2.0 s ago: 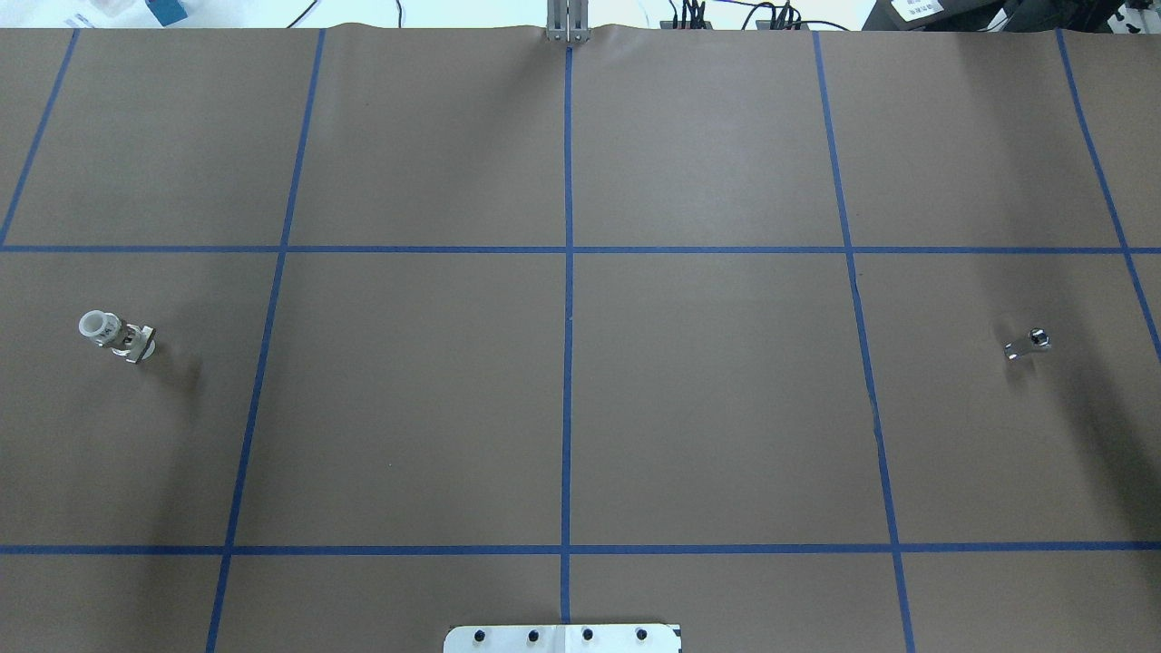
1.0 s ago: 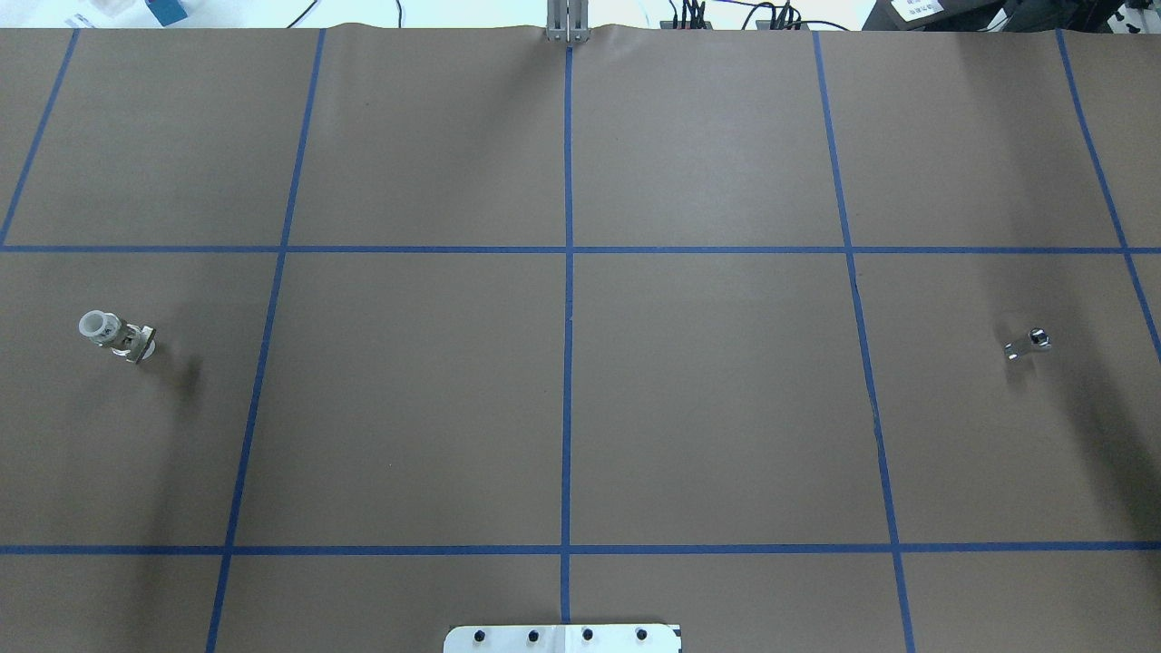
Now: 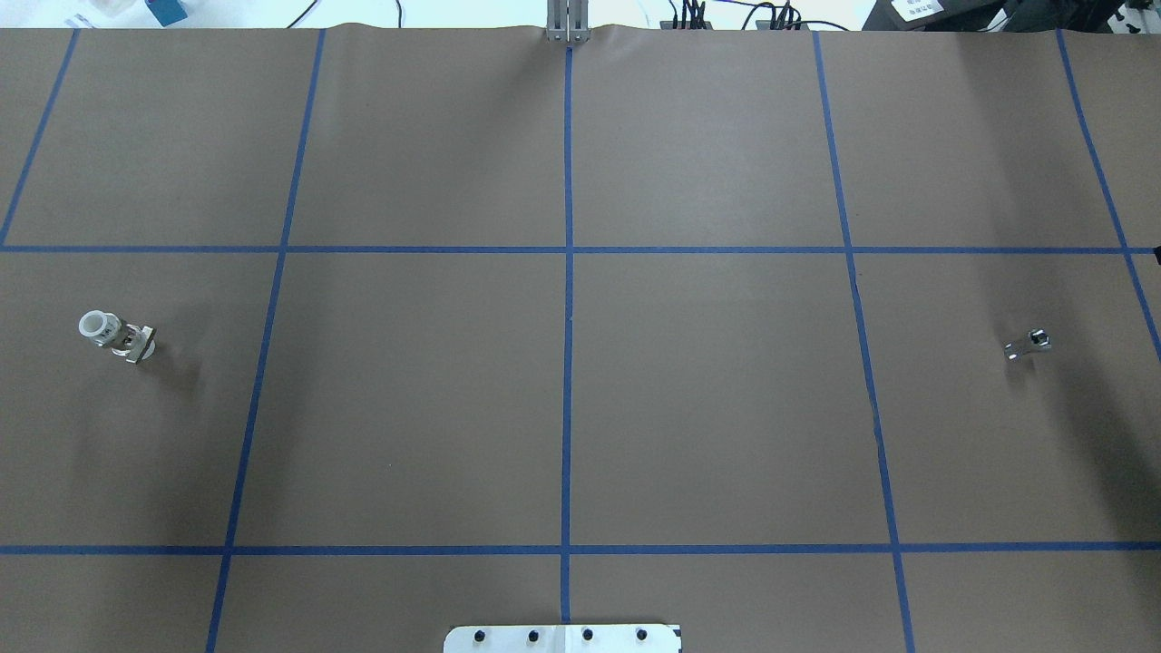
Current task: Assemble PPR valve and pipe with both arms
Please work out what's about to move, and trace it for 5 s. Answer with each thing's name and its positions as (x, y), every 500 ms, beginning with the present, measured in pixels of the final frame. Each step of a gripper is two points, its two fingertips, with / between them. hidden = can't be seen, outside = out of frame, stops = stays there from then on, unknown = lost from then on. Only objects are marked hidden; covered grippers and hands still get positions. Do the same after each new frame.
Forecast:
white PPR valve: (118, 336) (118, 336) (118, 336) (118, 336) (119, 336) (150, 334) (277, 293) (457, 267) (550, 251) (562, 254) (574, 257)
robot's left gripper: outside outside/(52, 303) (32, 314)/(106, 314) (57, 318)/(124, 319) (77, 322)/(130, 322) (119, 324)/(147, 323) (239, 274)/(269, 272) (455, 263)/(484, 260) (552, 240)/(579, 237) (567, 252)/(593, 250) (563, 253)/(589, 251)
robot's right gripper: outside (1153, 267)/outside (1135, 270)/outside (1126, 275)/outside (1122, 278)/outside (1119, 280)/outside (1116, 281)/outside (1111, 285)/outside (1101, 291)/outside stops

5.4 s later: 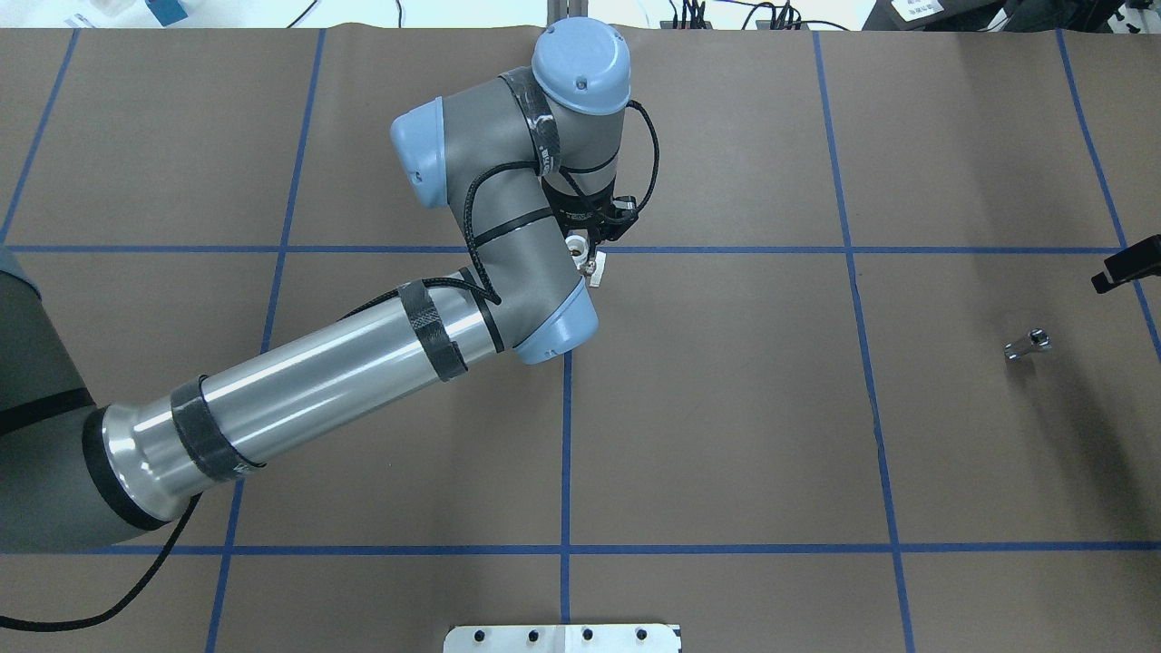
small chrome pipe fitting: (1027, 343) (1027, 343) (1027, 343) (1027, 343) (1027, 343) (1027, 343) (1027, 343) (1027, 343) (1023, 340) (984, 311) (944, 282)
robot's left gripper: (561, 253)/(587, 251) (555, 253)/(581, 251) (539, 251)/(595, 247) (522, 244)/(591, 239) (382, 291)/(455, 287) (302, 311)/(375, 310) (299, 314)/(373, 314) (298, 314)/(371, 314) (296, 314)/(370, 313) (294, 311)/(368, 310) (237, 288)/(310, 293)
robot's right gripper: (1099, 292)/(1159, 283) (1099, 293)/(1159, 284) (1099, 292)/(1159, 283) (1096, 291)/(1158, 282) (1065, 305)/(1125, 292) (1013, 334)/(1070, 317) (1007, 348)/(1057, 333) (1013, 351)/(1051, 339) (1022, 352)/(1044, 345) (1018, 345)/(1034, 340) (956, 295)/(974, 293)

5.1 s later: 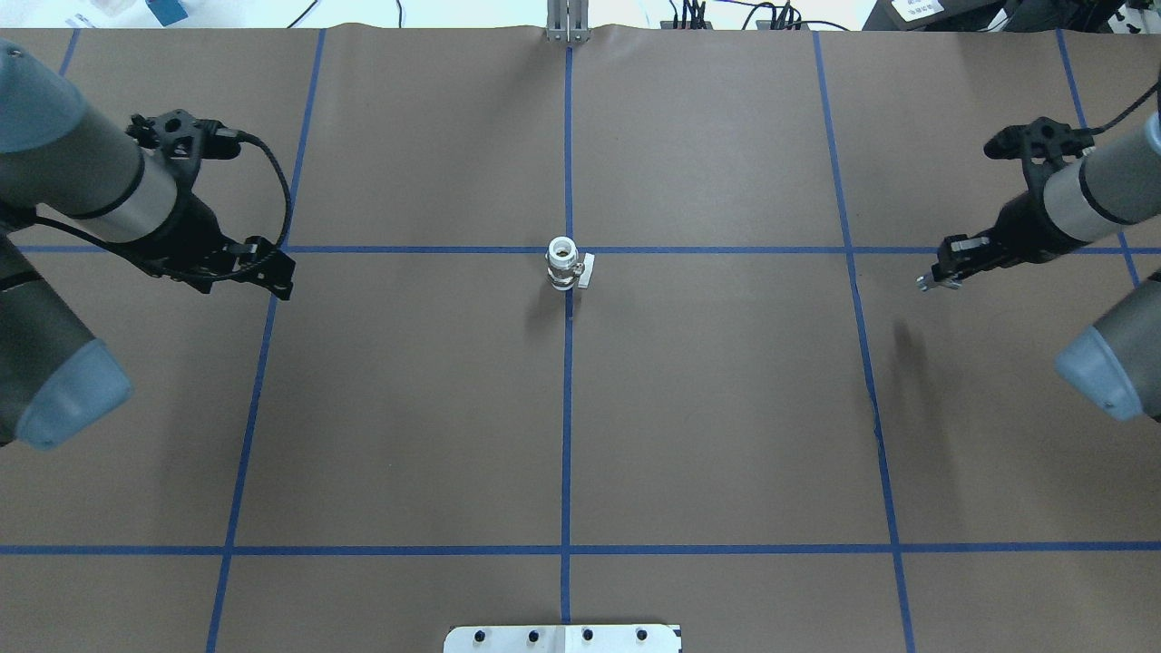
small chrome pipe fitting: (938, 278) (756, 244) (623, 227) (580, 224) (567, 224) (561, 224) stops
robot's left gripper: (214, 284)/(286, 291) (59, 271)/(129, 288) outside/(62, 293) stops
robot's right gripper: (933, 281)/(951, 279) (740, 241)/(761, 244) (601, 226)/(622, 231) (557, 226)/(578, 231) (549, 230)/(570, 235) (545, 228)/(566, 233) (547, 228)/(569, 233) (550, 229)/(572, 232) stops

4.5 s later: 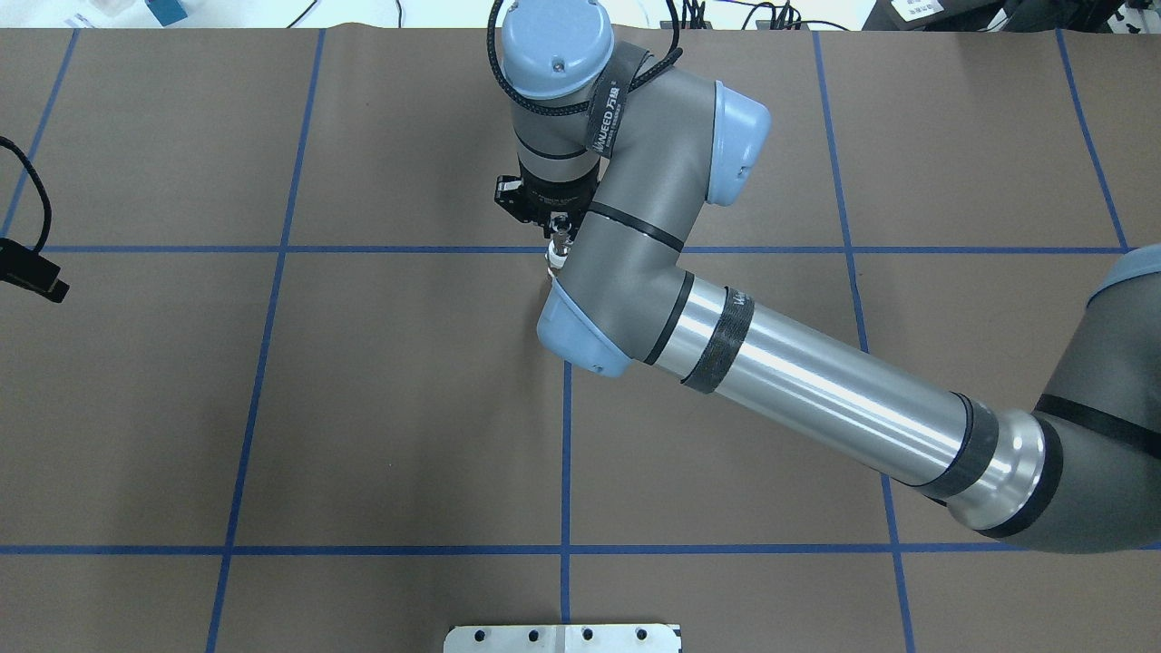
robot's right gripper: (551, 236)/(572, 238) (550, 238)/(571, 240) (551, 238)/(572, 239) (551, 238)/(572, 240) (551, 241)/(573, 242) (553, 240)/(574, 242) (552, 240)/(573, 242) (549, 242)/(571, 243) (544, 241)/(578, 243) (541, 240)/(584, 244) (537, 226)/(595, 232)

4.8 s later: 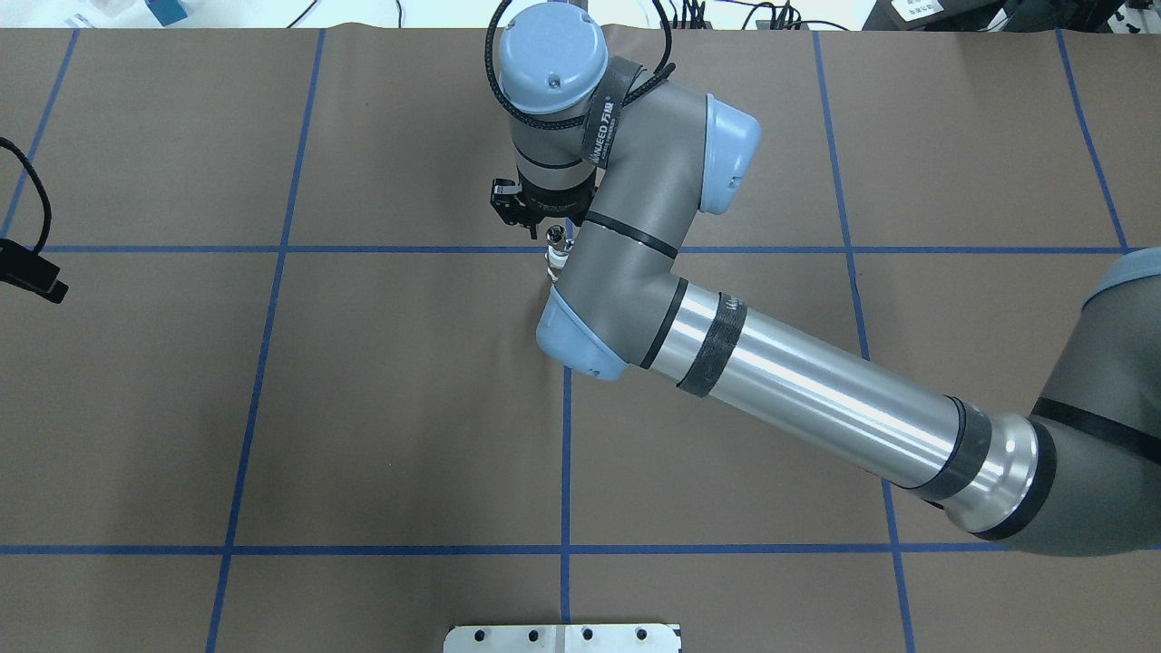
robot's left gripper: outside/(59, 294) outside/(60, 292) outside/(39, 282) outside outside outside outside outside outside stops
robot's right gripper: (538, 236)/(583, 240) (586, 215)/(660, 224) (781, 217)/(854, 214) (1014, 225)/(1086, 209) (1132, 251)/outside (1140, 252)/outside outside outside outside outside outside

